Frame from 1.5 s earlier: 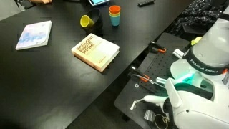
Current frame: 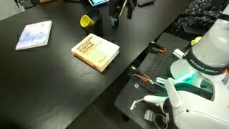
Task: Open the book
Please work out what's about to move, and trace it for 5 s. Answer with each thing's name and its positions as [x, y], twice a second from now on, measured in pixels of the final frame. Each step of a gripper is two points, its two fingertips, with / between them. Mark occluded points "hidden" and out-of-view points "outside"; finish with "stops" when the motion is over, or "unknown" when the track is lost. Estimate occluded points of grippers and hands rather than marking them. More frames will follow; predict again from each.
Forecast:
thick tan and white book: [96, 53] [96, 53] [96, 53] [96, 53] [95, 53] [95, 52] [95, 51] [94, 50] [93, 49] [90, 54] [84, 62]
gripper: [129, 19]/[117, 26] [122, 34]/[112, 41] [114, 41]/[104, 47] [111, 44]/[102, 49] [109, 45]/[100, 51] [108, 44]/[100, 50] [105, 40]/[97, 47] [100, 39]/[89, 45] [95, 40]/[83, 46] [84, 46]/[71, 55] [84, 63]/[69, 74]

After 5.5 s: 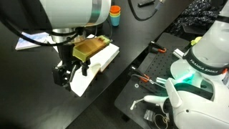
gripper: [84, 76]/[70, 89] [89, 72]/[78, 85] [109, 44]/[99, 57] [115, 33]/[104, 43] [118, 35]/[106, 41] [118, 40]/[107, 43] [120, 45]/[110, 49] [120, 48]/[110, 52] [119, 49]/[109, 53] [116, 49]/[106, 54] [113, 47]/[104, 53]

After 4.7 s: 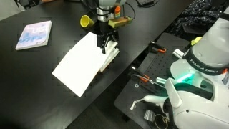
thick tan and white book: [86, 63] [86, 63] [85, 63] [85, 63] [85, 62] [84, 63] [83, 64] [82, 64] stops
gripper: [114, 49]/[105, 54] [111, 45]/[102, 51] [110, 46]/[101, 53] [108, 48]/[101, 53] [105, 50]/[103, 52] [101, 54]/[100, 56] [92, 61]/[91, 64] [89, 64]/[87, 70] [81, 64]/[74, 81] [76, 60]/[68, 76] [78, 70]/[69, 85]

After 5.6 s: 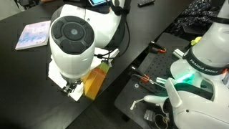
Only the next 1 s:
gripper: [80, 76]/[70, 92] [85, 81]/[73, 96] [95, 92]/[84, 109]

